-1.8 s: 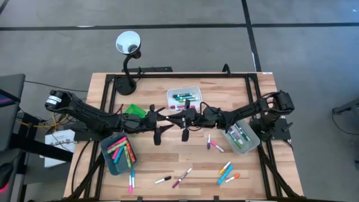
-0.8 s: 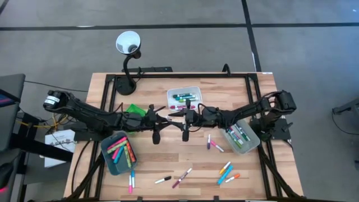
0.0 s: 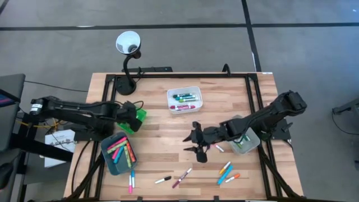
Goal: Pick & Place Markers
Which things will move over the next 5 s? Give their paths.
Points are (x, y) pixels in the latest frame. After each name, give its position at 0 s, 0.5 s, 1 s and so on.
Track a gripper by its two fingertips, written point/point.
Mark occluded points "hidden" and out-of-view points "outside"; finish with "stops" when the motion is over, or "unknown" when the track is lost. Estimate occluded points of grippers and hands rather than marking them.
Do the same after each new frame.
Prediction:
long purple marker: (182, 178) (182, 178) (181, 178) (181, 175) (197, 154) hidden hidden hidden (235, 131) stops
robot's left gripper: (134, 117)/(135, 119) (132, 121)/(134, 122) (136, 117)/(140, 120) (140, 116)/(143, 118) (154, 108)/(155, 110) stops
robot's right gripper: (184, 149)/(183, 142) (185, 168)/(182, 163) (187, 174)/(185, 169) (187, 170)/(186, 169) (202, 154)/(202, 153) (241, 138)/(241, 136) (245, 137)/(246, 136) (239, 140)/(241, 137) (219, 172)/(216, 163) (226, 189)/(223, 183) (225, 184)/(222, 178)

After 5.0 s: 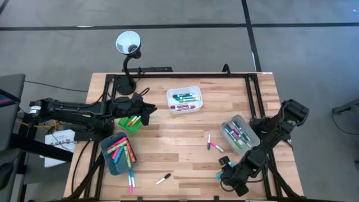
blue highlighter: (225, 171) (223, 170) (220, 169) (199, 145) (180, 127) (175, 123) (175, 123) (171, 125) (153, 134) (134, 143) (123, 150)
white marker with yellow cap: (223, 167) hidden hidden (222, 159) stops
robot's left gripper: (155, 106)/(157, 108) (156, 106)/(157, 108) (156, 106)/(157, 108) (156, 107)/(157, 109) (162, 122)/(162, 126) (173, 119)/(173, 127) (183, 121)/(183, 127) (183, 124)/(183, 127) (158, 124)/(158, 126) (124, 150)/(125, 152) (114, 152)/(117, 156)
robot's right gripper: (225, 184)/(222, 178) (223, 177)/(221, 172) (217, 173)/(216, 172) (196, 138)/(196, 135) (171, 126)/(172, 123) (170, 123)/(170, 120) (170, 123)/(170, 120) (170, 127)/(171, 121) (181, 141)/(180, 131) (183, 140)/(183, 130) (183, 139)/(183, 130)

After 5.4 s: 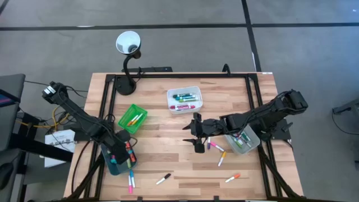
robot's left gripper: (122, 151)/(125, 155) (150, 149)/(151, 154) (155, 129)/(157, 133) (156, 129)/(157, 133) (155, 128)/(156, 132) (159, 123)/(161, 131) (152, 126)/(155, 133) (141, 137)/(145, 142) (138, 138)/(142, 143) (143, 135)/(144, 136) (134, 119)/(135, 121)
robot's right gripper: (183, 140)/(183, 130) (177, 164)/(172, 155) (167, 179)/(162, 171) (166, 175)/(163, 170) (168, 154)/(168, 153) (172, 131)/(172, 131) (172, 130)/(172, 130) (175, 130)/(175, 130) (175, 131)/(175, 130) (174, 132)/(174, 132) (173, 134)/(173, 134)

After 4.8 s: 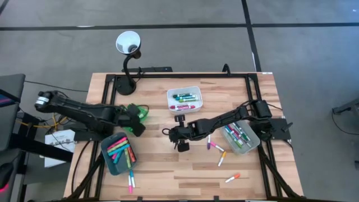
robot's left gripper: (139, 120)/(140, 121) (133, 118)/(136, 121) (148, 143)/(148, 148) (140, 178)/(137, 183) (137, 180)/(134, 184) (137, 180)/(133, 183) (137, 177)/(133, 180) (137, 178)/(133, 180) (134, 176)/(129, 179) (138, 175)/(134, 178) (140, 174)/(138, 175)

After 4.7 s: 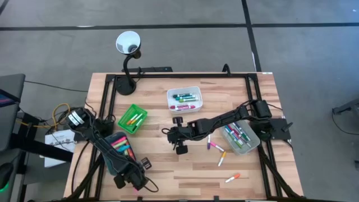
blue highlighter: (120, 150) (122, 156) (124, 162) stops
green plastic basket: (133, 118) (133, 118) (133, 118) (127, 110) (125, 106) (125, 106) (128, 109) (131, 112) stops
robot's left gripper: (139, 174)/(135, 176) (142, 173)/(141, 173) (148, 142)/(147, 144) (134, 121)/(135, 123) (130, 111)/(131, 112) (123, 110)/(124, 111) (128, 113)/(130, 115) (140, 112)/(142, 115) (153, 149)/(152, 153) (144, 178)/(143, 182) (136, 185)/(134, 189)

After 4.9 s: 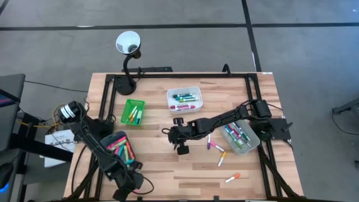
robot's left gripper: (137, 185)/(135, 188) (137, 184)/(135, 188) (142, 188)/(139, 192) (137, 187)/(134, 190) (139, 183)/(136, 186) (139, 178)/(137, 182) (141, 177)/(140, 178) (152, 151)/(152, 153) (146, 111)/(147, 113) (133, 108)/(135, 109) (132, 109)/(133, 110)

